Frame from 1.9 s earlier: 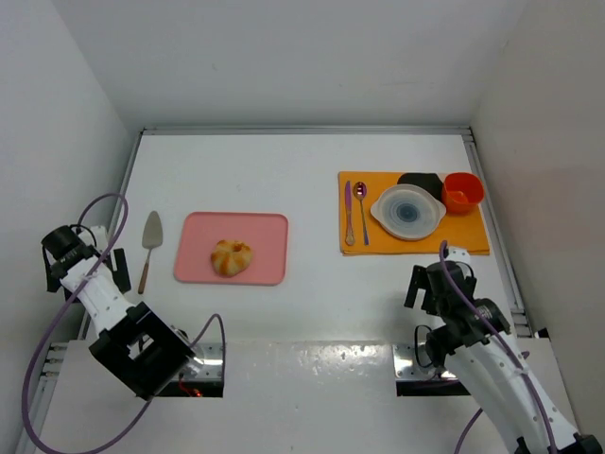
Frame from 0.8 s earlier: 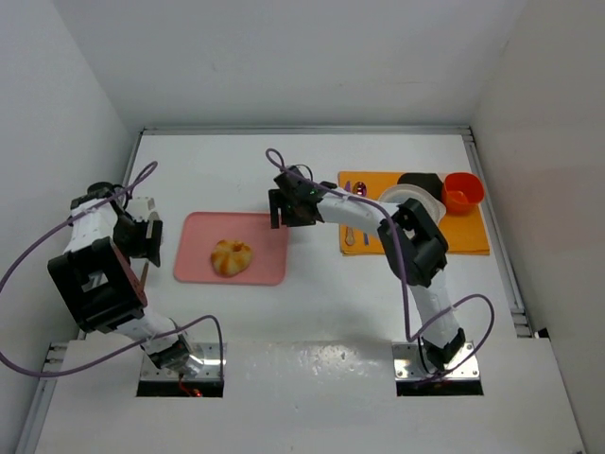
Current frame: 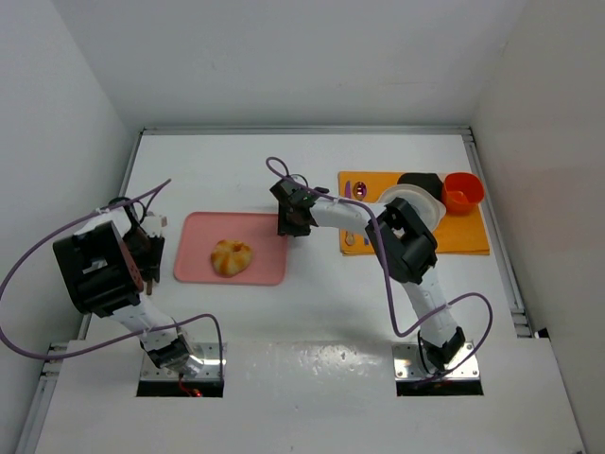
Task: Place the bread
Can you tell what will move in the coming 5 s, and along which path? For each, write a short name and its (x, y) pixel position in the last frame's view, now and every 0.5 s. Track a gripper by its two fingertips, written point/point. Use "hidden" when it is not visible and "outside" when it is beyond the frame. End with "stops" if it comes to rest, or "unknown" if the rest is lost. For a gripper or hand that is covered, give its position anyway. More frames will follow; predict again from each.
golden bread roll: (231, 257) (231, 257) (231, 257) (231, 259) (231, 260) (233, 262) (255, 267) (266, 268) (266, 256) (273, 243) (337, 214)
cake server with wooden handle: (153, 249) (157, 247) (152, 245) (160, 233) (177, 246) (171, 255) (199, 259) (227, 264) (232, 256) (239, 246) (306, 216)
robot's left gripper: (151, 280)/(160, 280) (148, 279)/(154, 279) (150, 277)/(151, 277) (104, 231)/(106, 233) (137, 252)/(138, 255) (130, 251)/(130, 254) (165, 257)/(165, 260) (198, 263)/(197, 266) (200, 265)/(200, 268) (207, 258)/(207, 261) (278, 211)/(279, 213)
robot's right gripper: (284, 233)/(295, 234) (284, 233)/(295, 234) (286, 235)/(293, 235) (288, 237)/(288, 237) (288, 237)/(288, 237) (288, 238)/(289, 238) (290, 240)/(290, 241) (290, 241)/(290, 241) (289, 241)/(290, 241) (293, 229)/(307, 231) (384, 179)/(398, 188)

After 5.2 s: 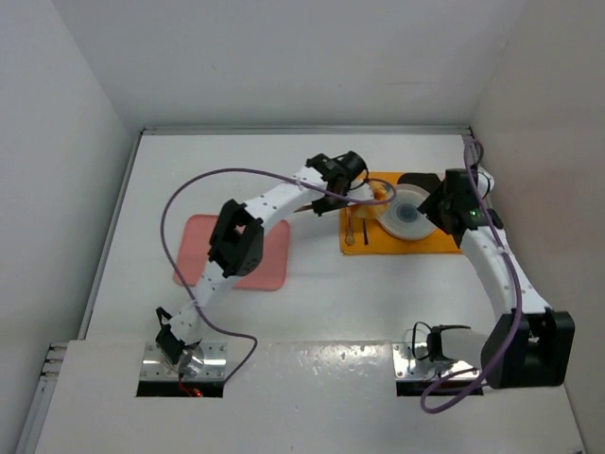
golden bread roll: (370, 200) (386, 217) (385, 221) (380, 221) (380, 220) (380, 219) (381, 219) (385, 217) (392, 216) (401, 216) (406, 216)
cake server with wooden handle: (340, 201) (361, 207) (366, 203) (365, 199) (342, 192) (322, 226) (325, 236) (335, 228) (345, 220) (357, 222) (342, 210)
robot's left gripper: (316, 209)/(317, 211) (339, 219)/(340, 222) (337, 212)/(338, 214) (336, 209)/(337, 211) (308, 192)/(309, 194) (281, 226)/(281, 228) (289, 227)/(288, 230) (295, 225)/(295, 227) (302, 221)/(302, 224) (321, 225)/(321, 228) (326, 218)/(326, 221)
robot's right gripper: (425, 207)/(438, 218) (429, 237)/(439, 246) (407, 238)/(417, 247) (393, 234)/(403, 241) (397, 233)/(407, 240) (401, 232)/(412, 239) (404, 238)/(415, 245) (405, 241)/(415, 248) (405, 242)/(415, 249) (405, 242)/(415, 249) (410, 245)/(419, 252)

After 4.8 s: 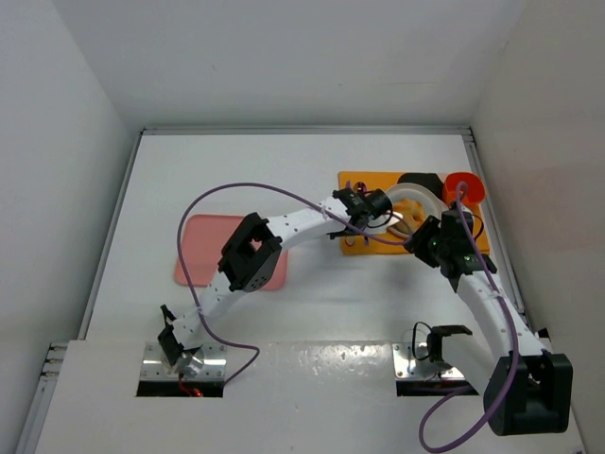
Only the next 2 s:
cake server with wooden handle: (363, 226) (313, 187) (200, 209) (161, 244) (160, 252)
robot's left gripper: (325, 223)/(325, 226) (315, 207)/(315, 210) (178, 231)/(181, 232) (150, 283)/(153, 283) (151, 286)/(160, 286)
robot's right gripper: (405, 243)/(415, 249) (429, 255)/(437, 261) (438, 284)/(451, 295) (434, 288)/(448, 301) (423, 289)/(450, 312)

